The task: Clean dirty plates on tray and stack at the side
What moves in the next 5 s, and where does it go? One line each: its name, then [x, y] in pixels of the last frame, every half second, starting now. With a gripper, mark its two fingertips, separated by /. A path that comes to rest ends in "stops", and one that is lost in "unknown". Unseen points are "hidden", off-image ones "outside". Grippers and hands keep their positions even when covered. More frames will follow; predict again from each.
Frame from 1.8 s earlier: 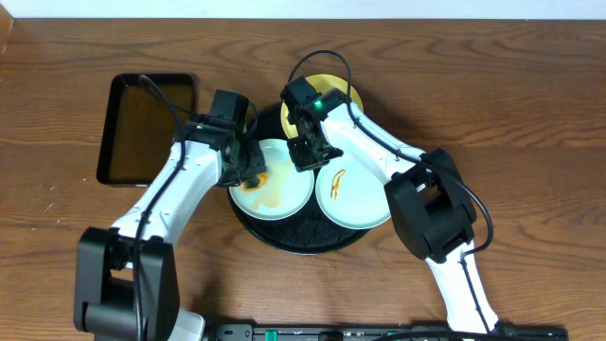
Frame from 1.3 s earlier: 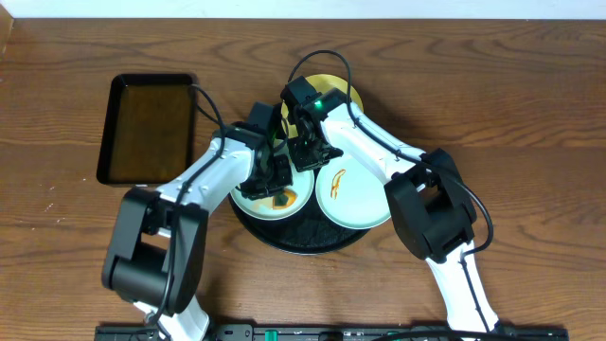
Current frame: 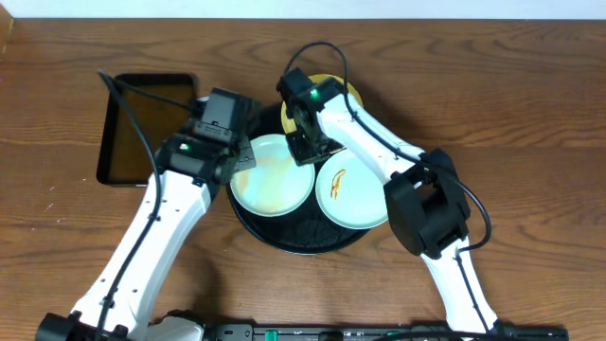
pale green plate: [273, 175] [289, 144] [303, 140] [297, 135] [289, 135] [276, 140] [276, 139] [271, 148] [303, 125] [340, 118] [379, 119]
orange and green sponge: [232, 161] [203, 153] [209, 149] [194, 142] [155, 119] [137, 138] stops
robot's left gripper: [224, 153]/[226, 152] [196, 151]/[198, 150] [202, 148]/[204, 147] [185, 139]/[187, 138] [150, 121]/[151, 120] [131, 133]/[132, 132] stops
robot's right gripper: [311, 157]/[311, 157] [322, 121]/[322, 121] [321, 114]/[321, 114] [314, 112]/[314, 112] [301, 112]/[301, 112] [281, 119]/[281, 119] [280, 119]/[280, 119] [277, 126]/[277, 126] [314, 116]/[314, 116] [424, 90]/[424, 90] [471, 118]/[471, 118]

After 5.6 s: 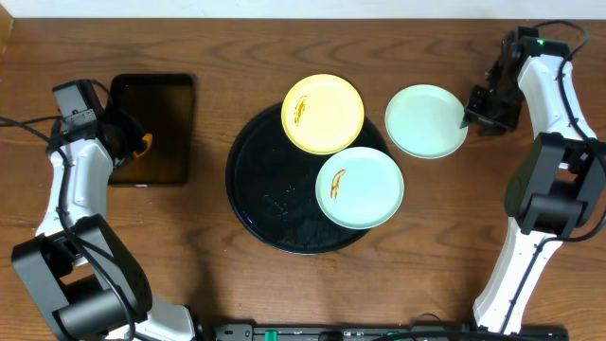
pale green plate with sauce streak: [360, 188] [360, 188] [360, 188] [360, 188] [360, 188] [360, 188] [361, 189] [364, 191] [364, 191] [365, 171] [359, 157]
yellow plate: [323, 114] [323, 114] [323, 114] [321, 114] [305, 123] [280, 146] [273, 163] stops
robot's right gripper: [460, 126]/[473, 132] [385, 85]/[424, 91] [350, 121]/[374, 124] [356, 126]/[366, 128] [343, 128]/[343, 128] [315, 151]/[316, 151] [317, 160]/[328, 158] [354, 138]/[366, 137] [359, 156]/[359, 156] [351, 144]/[351, 144] [334, 128]/[340, 127]

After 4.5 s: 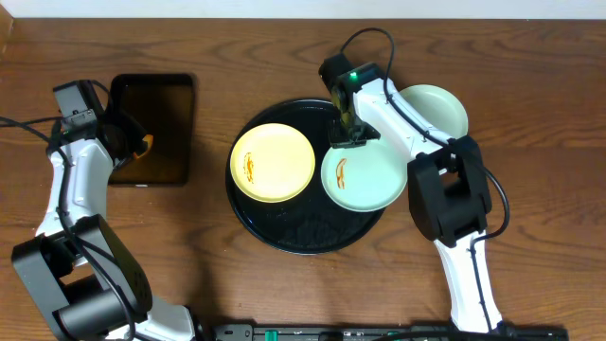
pale green plate with sauce streak: [365, 171] [359, 157] [357, 152] stops
yellow plate: [273, 163] [273, 163] [273, 163] [273, 163] [273, 163] [273, 163] [273, 164] [274, 166] [274, 174] [274, 184] [273, 186]
orange and green sponge: [138, 141] [138, 141] [154, 131] [184, 129] [219, 140] [231, 145] [227, 144] [232, 150] [238, 152] [245, 156] [260, 169]
robot's left gripper: [131, 139]/[133, 137] [131, 139]/[133, 137] [139, 135]/[140, 133] [189, 131]/[191, 130] [235, 140]/[236, 140] [225, 141]/[227, 141] [227, 150]/[229, 149] [228, 150]/[229, 150] [231, 151]/[232, 150] [244, 154]/[246, 153] [258, 169]/[259, 169]
robot's right gripper: [351, 144]/[351, 144] [334, 128]/[340, 127] [307, 119]/[349, 111] [296, 149]/[328, 142] [320, 146]/[358, 142] [314, 177]/[350, 177] [300, 186]/[332, 187] [302, 191]/[322, 193] [309, 192]/[321, 193] [315, 193]/[318, 193] [313, 188]/[314, 189]

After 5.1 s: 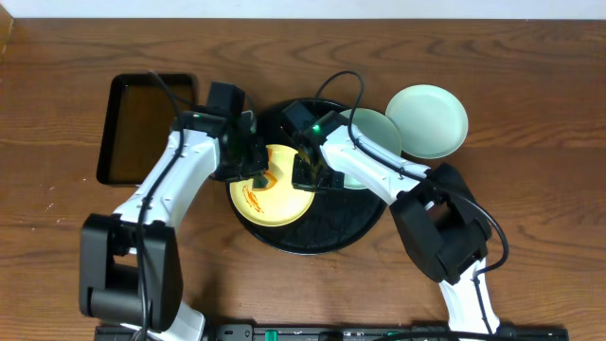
pale green plate with sauce streak: [359, 149] [364, 158] [365, 162] [365, 162] [365, 162] [365, 162] [365, 163] [364, 162] [358, 157] stops
yellow plate: [273, 186] [272, 177] [272, 170] [272, 170] [272, 169] [272, 168] [272, 168] [271, 169] [268, 172] stops
orange and green sponge: [262, 171] [261, 173] [255, 170] [252, 173] [248, 175] [248, 175] [254, 170] [253, 166] [239, 160] [243, 167] [242, 181]
robot's left gripper: [261, 171]/[262, 171] [257, 172]/[258, 172] [256, 164]/[257, 163] [266, 175]/[268, 174] [254, 177]/[256, 177] [236, 169]/[238, 168] [266, 162]/[268, 161] [238, 172]/[240, 172] [222, 149]/[224, 149] [261, 177]/[262, 177] [234, 186]/[236, 185]

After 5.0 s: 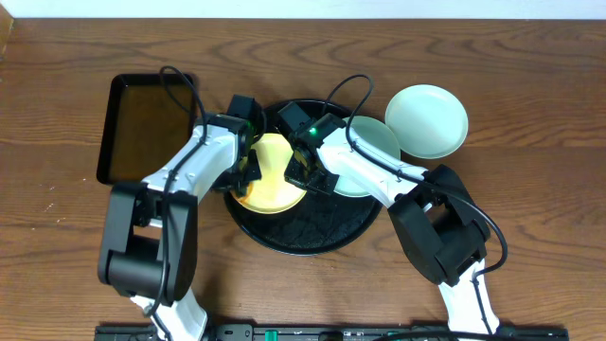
yellow plate: [268, 173] [268, 173] [268, 173] [268, 174] [267, 175] [268, 173] [283, 148] [292, 127] [288, 121] [283, 120] [281, 124]
orange and green sponge: [242, 182] [246, 165] [259, 167] [240, 163] [209, 143] [162, 119] [155, 136] [149, 148] stops
robot's left gripper: [232, 184]/[233, 184] [242, 154]/[244, 154] [261, 168]/[262, 167] [229, 172]/[230, 172] [203, 130]/[204, 130] [148, 120]/[149, 119] [159, 139]/[161, 138] [139, 144]/[141, 143] stops
robot's right gripper: [308, 187]/[308, 187] [308, 187]/[308, 187] [308, 187]/[308, 187] [307, 187]/[307, 187] [308, 188]/[308, 188] [307, 176]/[307, 176] [322, 137]/[322, 137] [329, 105]/[329, 105] [294, 104]/[294, 104] [280, 89]/[280, 89] [285, 94]/[285, 94]

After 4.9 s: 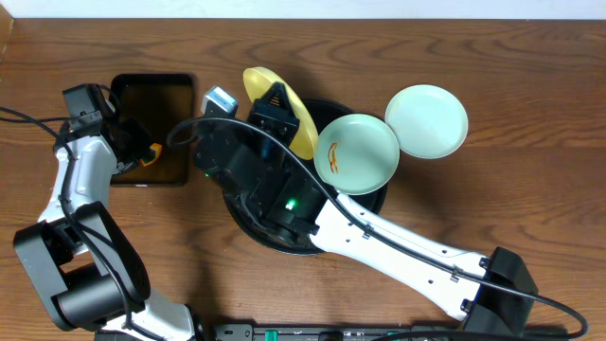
yellow plate: [280, 113] [285, 169] [284, 181] [284, 181] [284, 181] [284, 181] [284, 181] [282, 182] [279, 183] [274, 186] [270, 188]
robot's right gripper: [281, 89]/[281, 89] [298, 119]/[298, 119] [420, 91]/[421, 91] [342, 127]/[372, 126] [319, 159]/[343, 154] [314, 165]/[333, 161] [313, 172]/[327, 168] [310, 175]/[323, 171] [311, 176]/[322, 173] [295, 195]/[306, 191] [305, 197]/[317, 194]

